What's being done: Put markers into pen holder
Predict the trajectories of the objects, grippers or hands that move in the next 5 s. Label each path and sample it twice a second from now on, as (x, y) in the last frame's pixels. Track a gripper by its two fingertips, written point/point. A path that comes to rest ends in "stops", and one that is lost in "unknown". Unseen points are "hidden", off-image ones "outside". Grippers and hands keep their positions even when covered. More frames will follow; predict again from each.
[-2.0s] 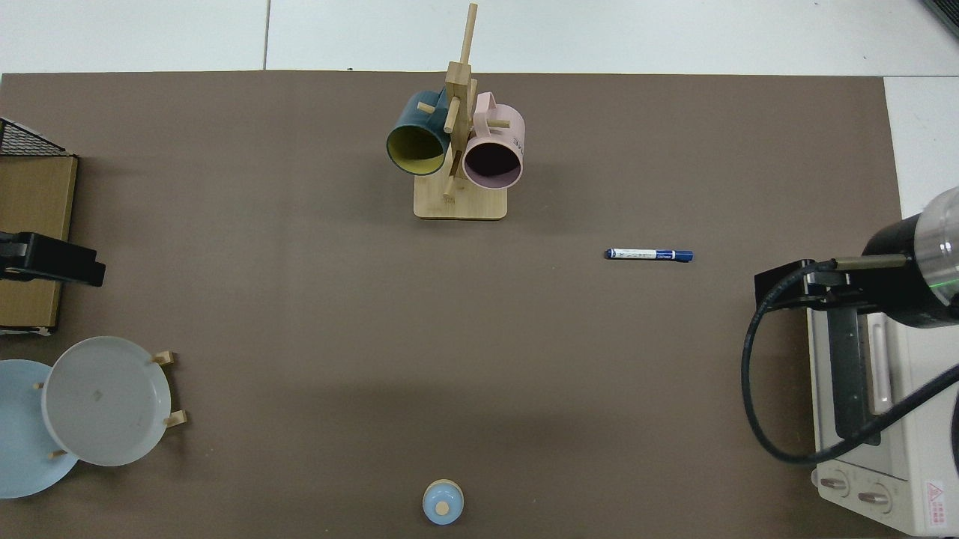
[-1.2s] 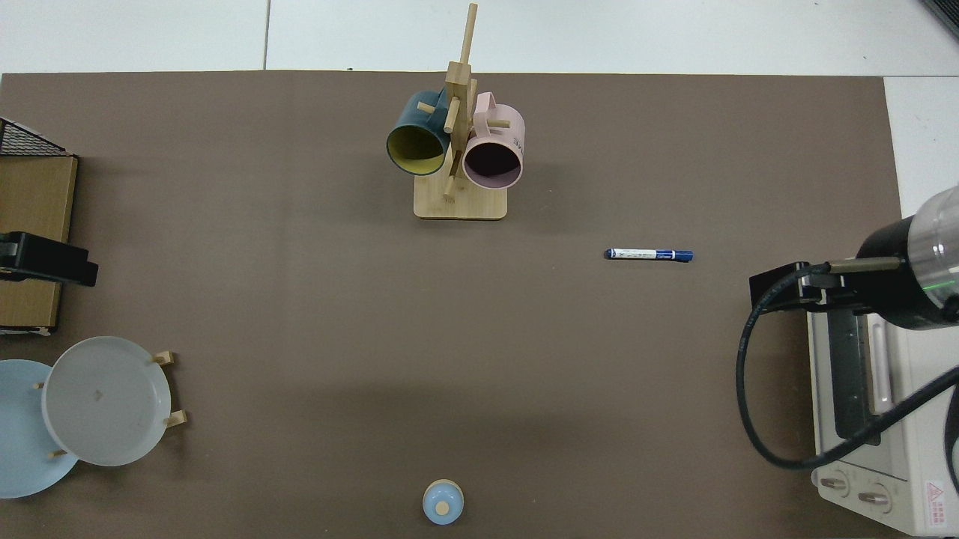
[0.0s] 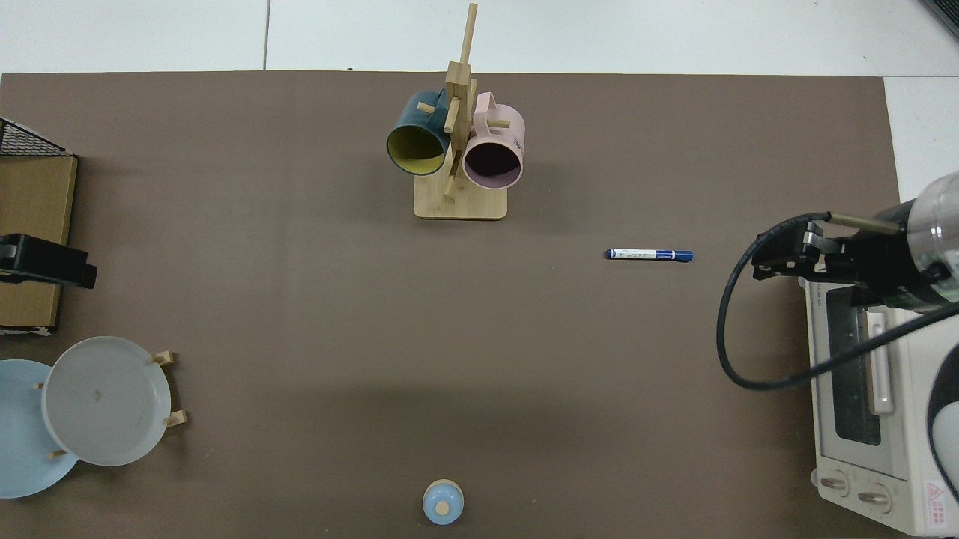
robot's left gripper: (88, 279)/outside (87, 279)/outside (85, 279)/outside (86, 279)/outside (87, 286)/outside (87, 292)/outside (98, 314)/(5, 310) (95, 315)/(2, 312) stops
robot's right gripper: (835, 295)/(752, 253) (781, 297)/(732, 231) (747, 282)/(717, 215) (700, 266)/(682, 204) (668, 263)/(655, 204) (667, 262)/(656, 207) (666, 271)/(658, 220) (660, 274)/(652, 224) (660, 275)/(651, 226) (657, 267)/(652, 241) (655, 257)/(653, 248)

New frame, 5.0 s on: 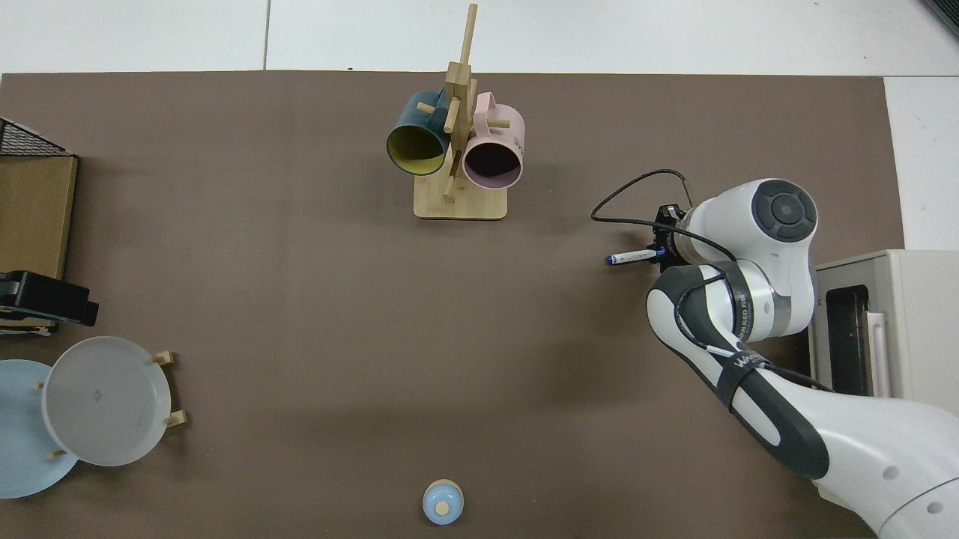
blue and white marker: (650, 253) (672, 244) (724, 272) (646, 313) (584, 341) (520, 368) (480, 387) (474, 389) (474, 389) (472, 385) (470, 376)
robot's left gripper: (89, 316)/outside (90, 316)/outside (91, 316)/outside (112, 318)/(20, 310) (169, 326)/(88, 293) (291, 347)/(245, 276) (333, 385)/(316, 297) (401, 398)/(390, 326) (447, 422)/(439, 352) (462, 421)/(453, 354) (468, 418)/(459, 358)
robot's right gripper: (655, 256)/(653, 247) (683, 248)/(681, 238) (740, 278)/(736, 266) (668, 320)/(664, 307) (558, 366)/(555, 352) (507, 388)/(505, 374) (498, 395)/(497, 381) (493, 397)/(491, 383) (493, 396)/(492, 382) (496, 392)/(495, 378) (486, 380)/(486, 366)

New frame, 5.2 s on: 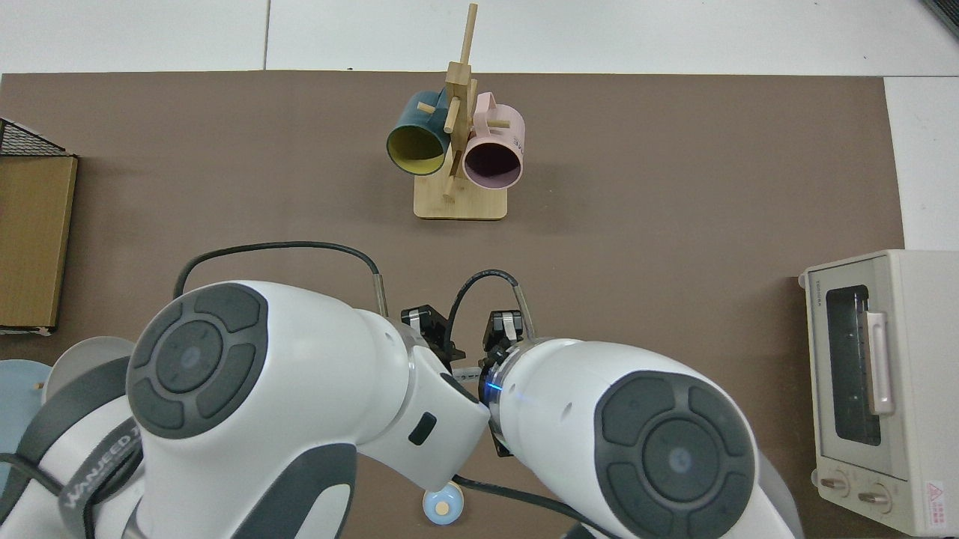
blue and white marker: (469, 373) (466, 369) (457, 374) (446, 363) (462, 350) (419, 325) (337, 305) (182, 299) (24, 276) hidden hidden
robot's left gripper: (468, 418)/(459, 358) (461, 385)/(458, 367) (461, 383)/(458, 368) (445, 367)/(442, 352) (446, 365)/(441, 351) (399, 338)/(392, 325) (295, 321)/(287, 309) (182, 319)/(171, 308) outside outside outside
robot's right gripper: (484, 379)/(483, 364) (479, 383)/(478, 368) (479, 383)/(479, 366) (506, 401)/(497, 325) (618, 359)/(576, 290) (721, 314)/(657, 268) (736, 303)/(659, 284) (799, 279)/(716, 274) (790, 274)/(707, 270) (797, 281)/(712, 273) (791, 282)/(706, 275)

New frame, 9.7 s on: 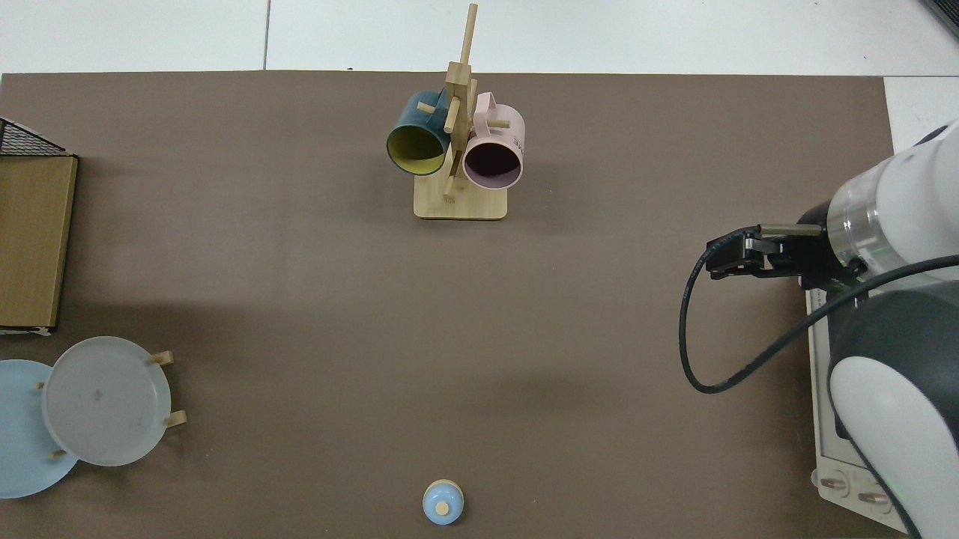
robot's left gripper: outside outside outside outside outside outside outside (82, 296)/(7, 252) (131, 310)/(47, 278) (114, 316)/(29, 288) (102, 295)/(15, 269)

